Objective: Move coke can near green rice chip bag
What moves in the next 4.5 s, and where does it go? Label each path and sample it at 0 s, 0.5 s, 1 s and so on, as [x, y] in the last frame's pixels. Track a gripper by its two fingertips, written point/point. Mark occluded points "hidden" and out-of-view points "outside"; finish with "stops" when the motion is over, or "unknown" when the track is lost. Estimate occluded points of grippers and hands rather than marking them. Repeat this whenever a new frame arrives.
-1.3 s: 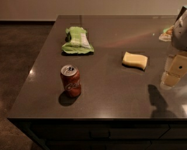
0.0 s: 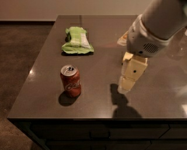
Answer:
red coke can: [71, 81] [71, 81] [71, 81] [71, 81] [71, 81] [73, 72] [75, 59] [77, 48] [78, 47] [79, 48]
robot gripper: [122, 91]/[119, 42] [105, 96]/[103, 47] [91, 103]/[90, 53] [79, 102]/[79, 56] [69, 96]/[72, 59] [69, 80]/[74, 60] [71, 65]/[76, 52] [74, 53]/[78, 40] [75, 52]/[79, 40] [76, 53]/[80, 41]

